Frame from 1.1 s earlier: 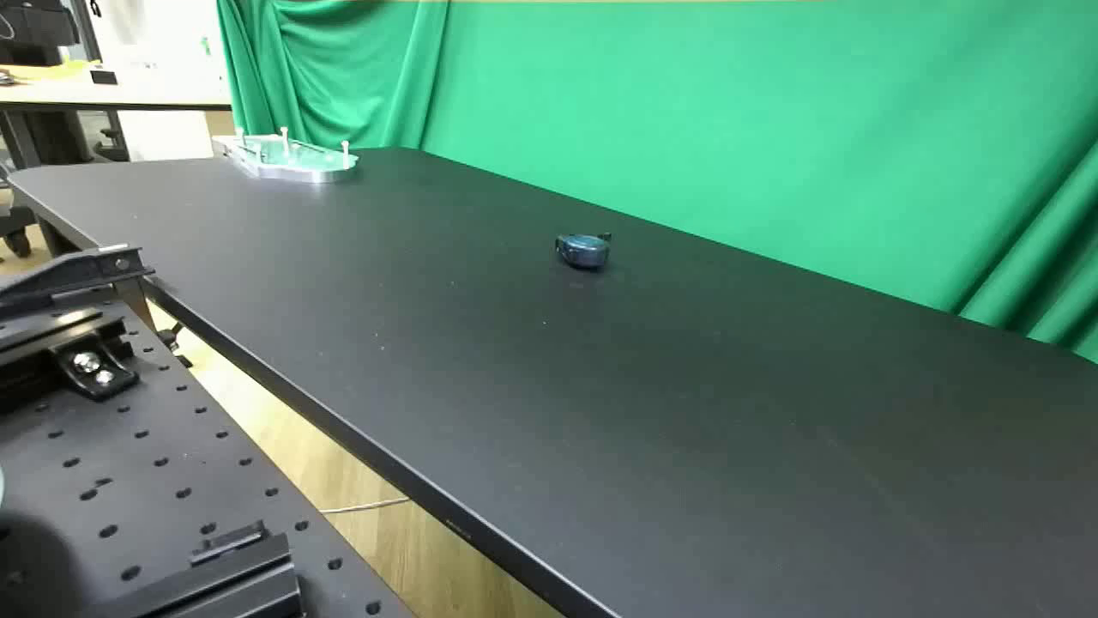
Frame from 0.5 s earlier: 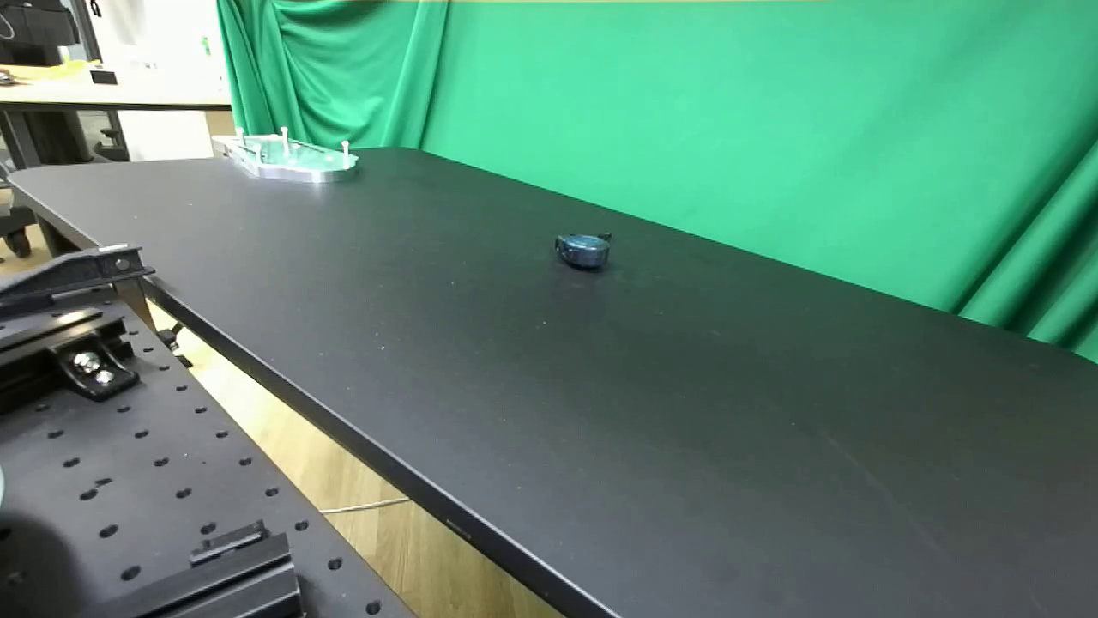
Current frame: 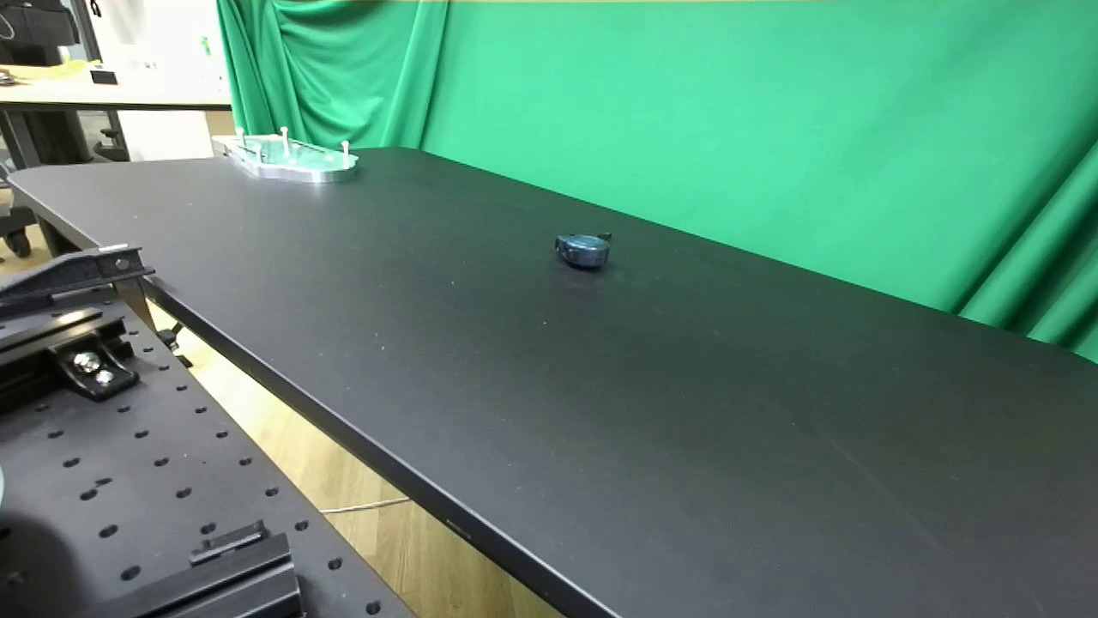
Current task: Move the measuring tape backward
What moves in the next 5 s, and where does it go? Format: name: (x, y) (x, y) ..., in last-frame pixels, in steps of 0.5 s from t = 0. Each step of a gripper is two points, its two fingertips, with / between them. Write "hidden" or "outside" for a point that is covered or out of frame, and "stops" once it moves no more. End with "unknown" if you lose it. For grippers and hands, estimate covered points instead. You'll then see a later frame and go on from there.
black two-finger gripper: outside outside outside (600, 68)/(673, 85) (568, 123)/(625, 148) (571, 139)/(623, 167) (576, 172)/(626, 200) (586, 205)/(634, 235) (573, 217)/(620, 244) (564, 224)/(612, 251) (564, 233)/(607, 258)

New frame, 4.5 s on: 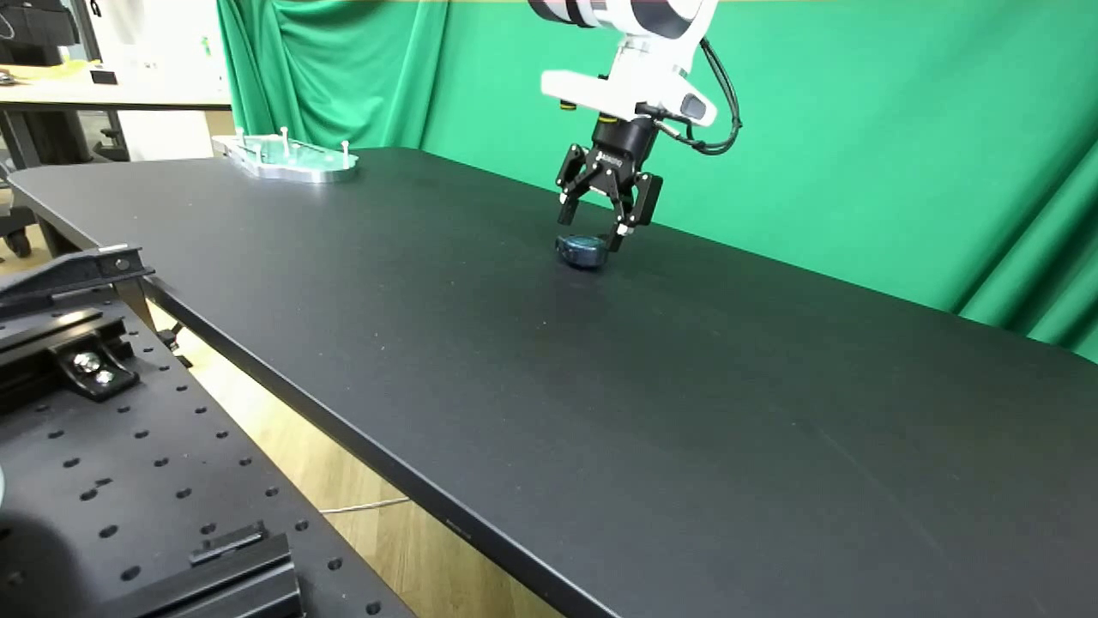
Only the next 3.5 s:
dark blue measuring tape: (583, 251) (583, 251) (583, 252) (574, 233) (540, 199) (511, 235) (486, 268) (487, 279)
black two-finger gripper: (564, 223)/(612, 251) (564, 233)/(607, 258) (563, 242)/(602, 264) (554, 224)/(597, 245) (520, 191)/(566, 211) (493, 224)/(532, 251) (471, 251)/(504, 285) (480, 245)/(515, 284)

